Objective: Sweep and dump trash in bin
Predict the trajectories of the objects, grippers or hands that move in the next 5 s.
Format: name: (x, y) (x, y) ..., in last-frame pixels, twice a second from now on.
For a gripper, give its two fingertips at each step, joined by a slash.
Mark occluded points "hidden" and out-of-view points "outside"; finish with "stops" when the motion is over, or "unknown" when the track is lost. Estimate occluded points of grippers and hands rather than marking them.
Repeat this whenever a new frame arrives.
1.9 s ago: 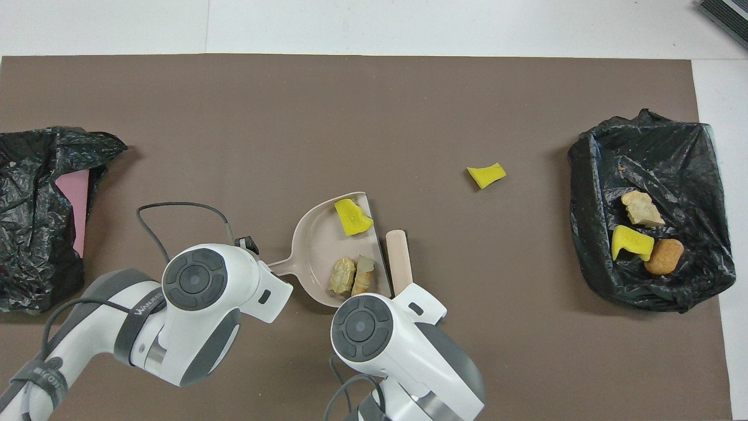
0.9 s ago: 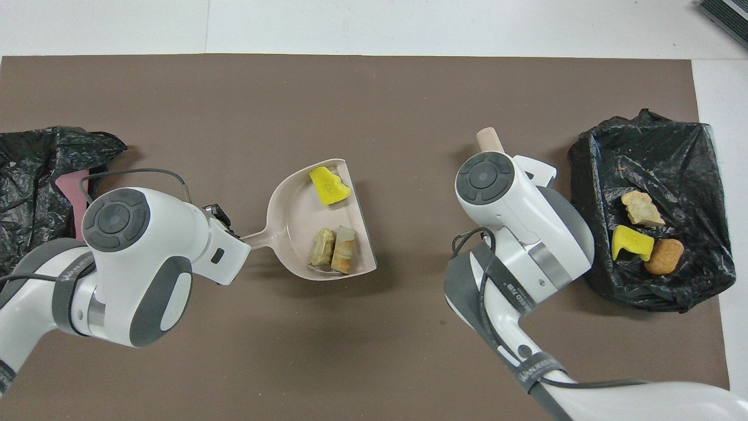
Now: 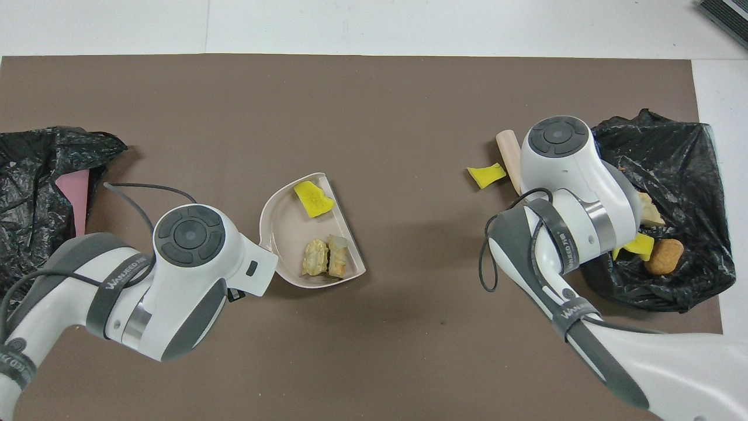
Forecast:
beige dustpan: (303, 234) (304, 241) (312, 247) (312, 246) (311, 233) (306, 228) (302, 223) (293, 217) (256, 192) (184, 171) (81, 180)
beige hand brush: (524, 186) (453, 220) (388, 269) (369, 279) (367, 283) (370, 277) (375, 272) (380, 279) (388, 297) (380, 323) (369, 345)
yellow sponge piece: (313, 199) (314, 206) (324, 212) (312, 220) (318, 203) (316, 197) (309, 193) (297, 185) (260, 159) (193, 138) (96, 144)
yellow and green sponge piece: (486, 175) (419, 188) (352, 237) (334, 240) (338, 228) (340, 221) (335, 216) (323, 209) (288, 183) (218, 164) (117, 174)
pale bread piece: (314, 257) (314, 263) (324, 270) (319, 270) (316, 257) (313, 252) (306, 248) (295, 241) (259, 219) (188, 200) (87, 209)
bread piece with brown crust: (338, 256) (338, 263) (347, 271) (340, 274) (333, 263) (333, 258) (325, 251) (313, 245) (276, 223) (203, 206) (100, 215)
robot's left gripper: (233, 273)/(228, 259) (234, 278)/(229, 264) (244, 282)/(239, 268) (247, 275)/(244, 261) (247, 262)/(244, 248) (245, 258)/(242, 244) (238, 255)/(235, 241) (225, 248)/(222, 234) (185, 227)/(182, 212) (105, 202)/(103, 186) outside
robot's right gripper: (548, 234)/(536, 237) (482, 267)/(470, 271) (418, 323)/(406, 328) (395, 339)/(382, 344) (388, 348)/(375, 351) (392, 344)/(379, 347) (397, 340)/(384, 343) (405, 347)/(391, 350) (415, 363)/(401, 366) (397, 391)/(383, 393) (374, 410)/(361, 410)

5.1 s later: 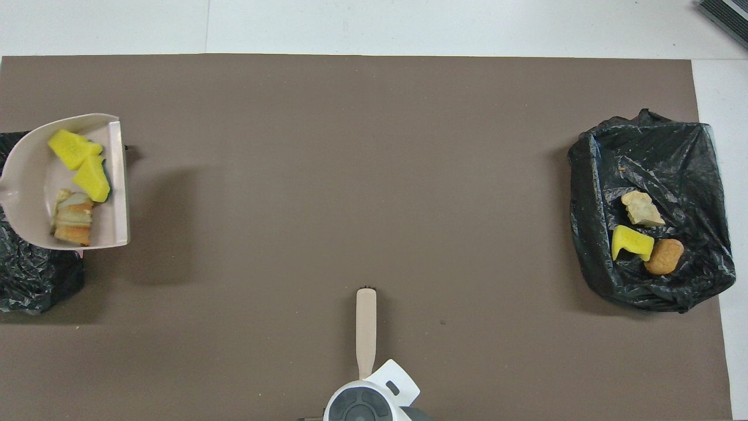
beige dustpan: (56, 184) (0, 208) (0, 202) (0, 205) hidden hidden (3, 218) (35, 209) (73, 201) (170, 199) (233, 194)
beige hand brush: (366, 350) (368, 365) stops
yellow sponge piece: (72, 147) (1, 181) hidden (4, 218) (9, 207) (10, 207) (11, 207) hidden hidden hidden hidden
yellow and green sponge piece: (92, 178) (5, 207) hidden hidden hidden hidden (35, 199) hidden hidden hidden hidden
pale bread piece: (62, 213) hidden hidden (0, 253) hidden hidden hidden hidden hidden hidden hidden
bread piece with brown crust: (75, 219) (1, 245) hidden hidden (29, 265) (29, 265) (29, 265) (29, 265) (29, 265) (29, 265) hidden
robot's left gripper: outside outside outside outside outside outside outside outside outside (111, 277)/(93, 267) (213, 286)/(194, 281)
robot's right gripper: (372, 417)/(359, 417) outside outside outside outside (385, 383)/(355, 380) (437, 334)/(394, 330) (540, 281)/(487, 277) (580, 259)/(524, 258) (617, 231)/(560, 228) (642, 226)/(571, 221)

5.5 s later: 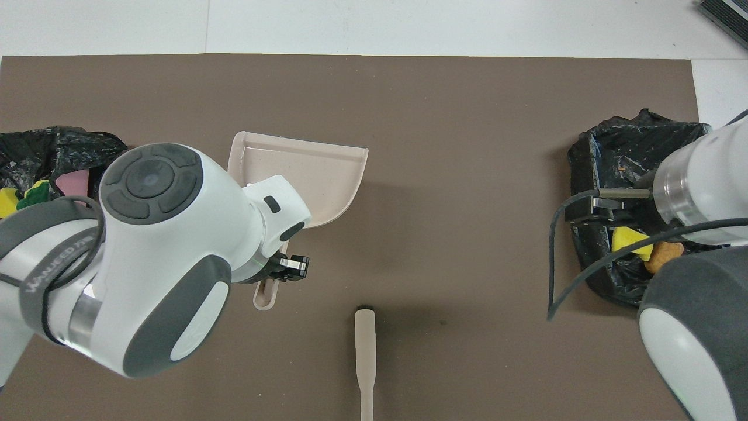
beige dustpan: (293, 191) (332, 185) (348, 185) stops
robot's left gripper: (284, 272)/(266, 270) (344, 246)/(329, 246) (360, 245)/(345, 246) (345, 228)/(300, 233) (273, 183)/(225, 192) (184, 166)/(132, 166) (138, 166)/(81, 164) (110, 171)/(49, 168) (84, 197)/(19, 193) (83, 206)/(17, 202) (91, 208)/(25, 202)
robot's right gripper: (650, 224)/(579, 219) (658, 223)/(587, 217) (658, 223)/(587, 217) (658, 223)/(587, 217) (658, 223)/(587, 217) (658, 223)/(587, 216) (658, 223)/(587, 216) (659, 223)/(588, 216) (661, 220)/(590, 213) (685, 202)/(613, 193) (695, 202)/(625, 196)

